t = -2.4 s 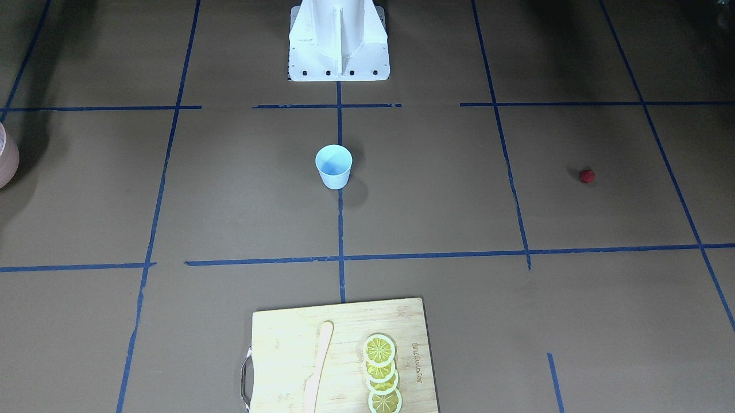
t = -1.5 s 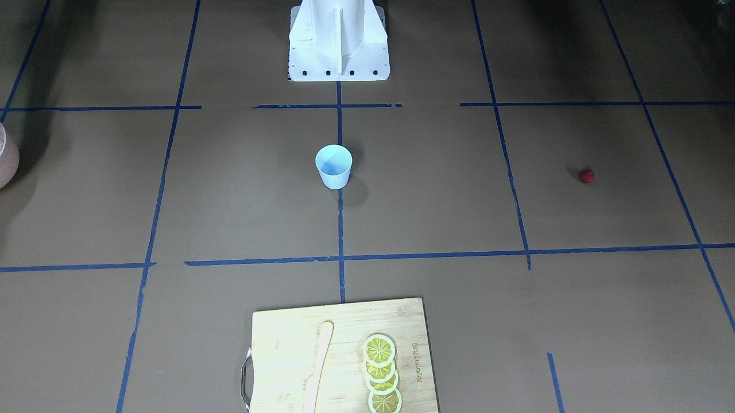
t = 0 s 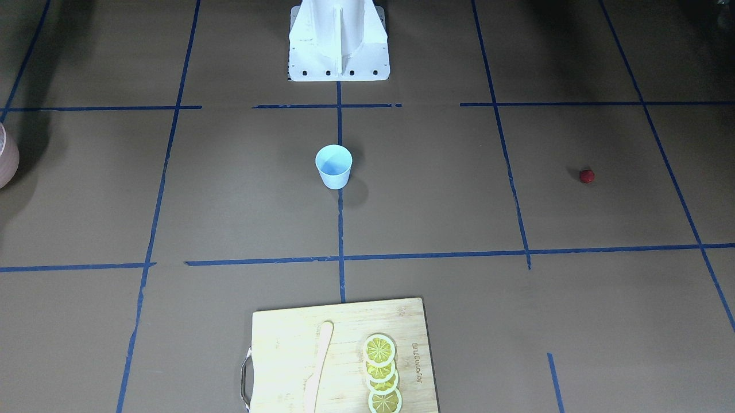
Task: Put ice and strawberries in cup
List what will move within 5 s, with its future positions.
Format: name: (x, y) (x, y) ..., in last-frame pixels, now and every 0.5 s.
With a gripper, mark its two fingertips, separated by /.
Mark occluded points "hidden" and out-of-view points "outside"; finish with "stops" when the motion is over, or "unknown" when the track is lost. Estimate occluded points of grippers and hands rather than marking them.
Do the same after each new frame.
robot's right gripper: outside outside outside outside outside (129, 141)/(118, 142) (248, 141)/(236, 142) (325, 150)/(314, 150) (351, 156)/(341, 155) (336, 151)/(326, 150) (331, 150)/(322, 149)

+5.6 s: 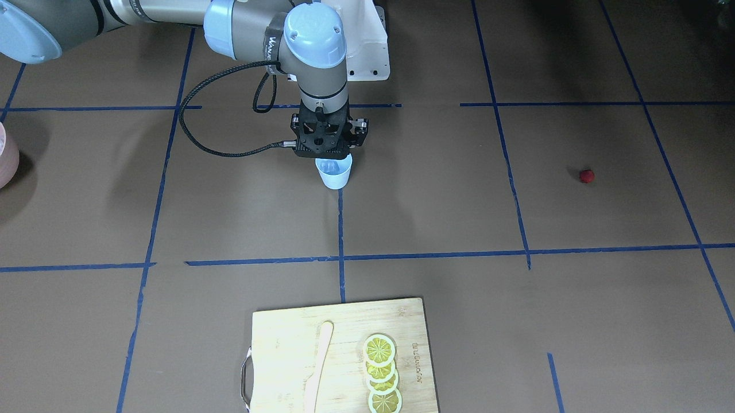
robot's right gripper: (341, 148)/(321, 147) (345, 145)/(317, 144) (295, 140)/(251, 138) (216, 126)/(167, 128) (127, 124)/(75, 129) (42, 122)/outside outside outside outside outside outside

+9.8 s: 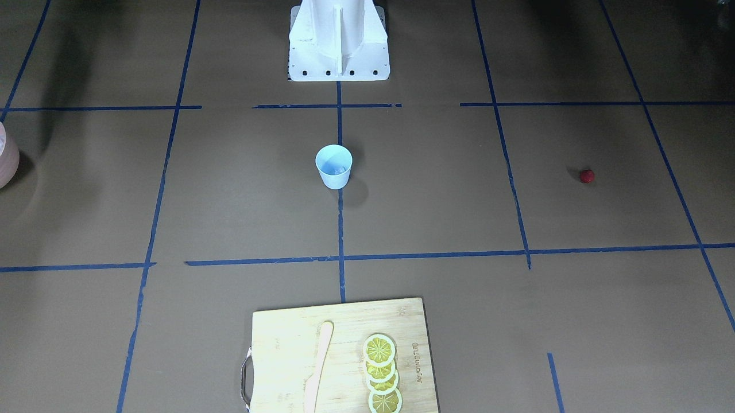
clear ice cube: hidden hidden hidden (266, 148) (308, 156) (330, 163) (331, 166) (332, 170) stops
robot's right gripper: outside (90, 147)/(78, 150) (230, 139)/(219, 141) (292, 146)/(282, 147) (320, 152)/(310, 153) (332, 151)/(322, 152) (336, 149)/(323, 150) (346, 145)/(314, 148) (321, 141)/(276, 144) (224, 134)/(173, 136) (120, 130)/(66, 134)

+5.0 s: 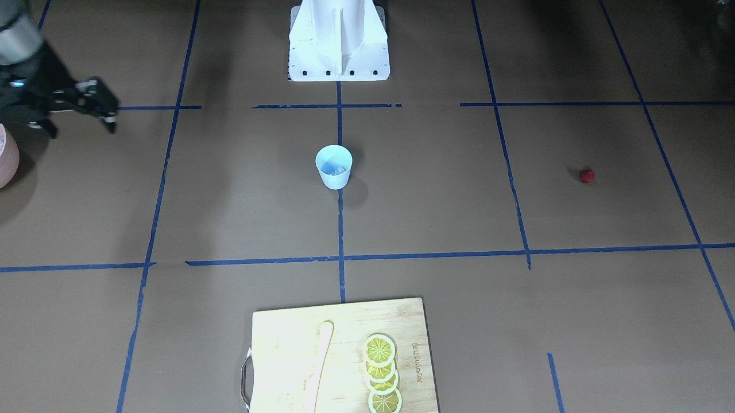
robot's right gripper: (112, 130)/(59, 135) outside outside outside outside outside outside outside outside outside outside

